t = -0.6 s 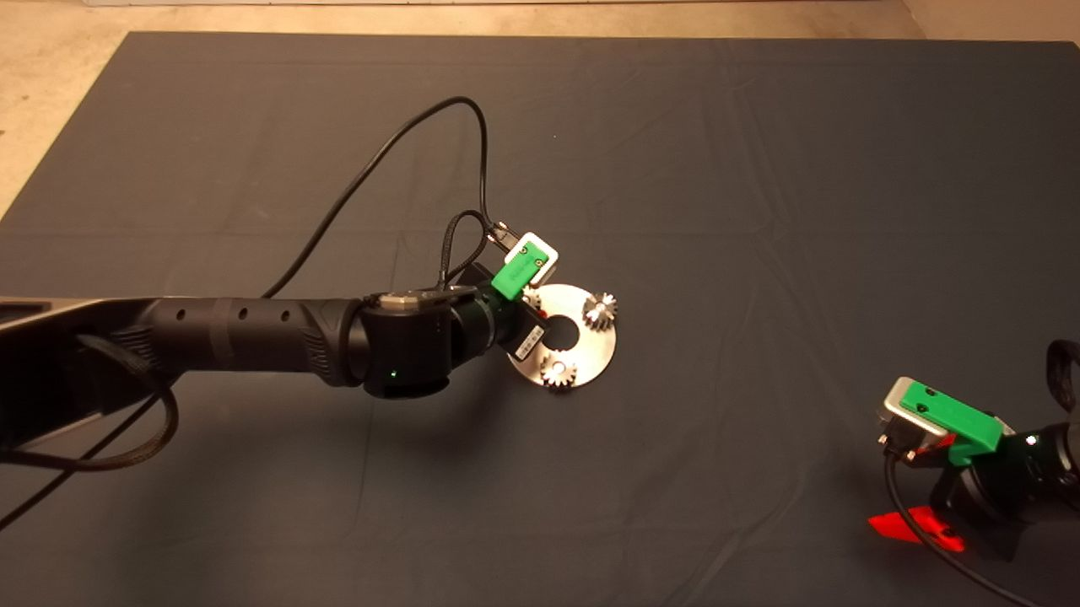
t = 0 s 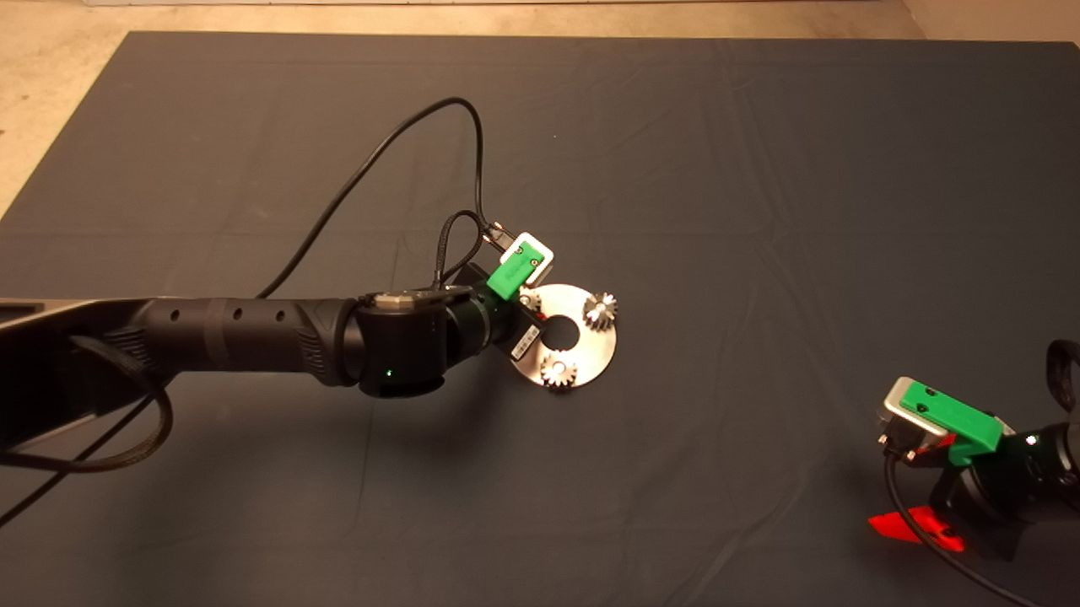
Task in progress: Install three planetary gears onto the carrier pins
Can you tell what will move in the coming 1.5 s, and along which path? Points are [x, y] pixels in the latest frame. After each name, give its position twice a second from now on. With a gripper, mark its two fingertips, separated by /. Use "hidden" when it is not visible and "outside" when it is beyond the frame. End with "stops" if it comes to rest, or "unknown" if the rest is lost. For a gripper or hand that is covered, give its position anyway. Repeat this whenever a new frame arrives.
robot's left gripper: [506, 289]/[537, 314] [497, 291]/[535, 322] [477, 301]/[522, 339] [396, 337]/[447, 383]
robot's right gripper: [877, 517]/[906, 464] [876, 517]/[904, 464] [868, 518]/[894, 463] [762, 509]/[782, 446]

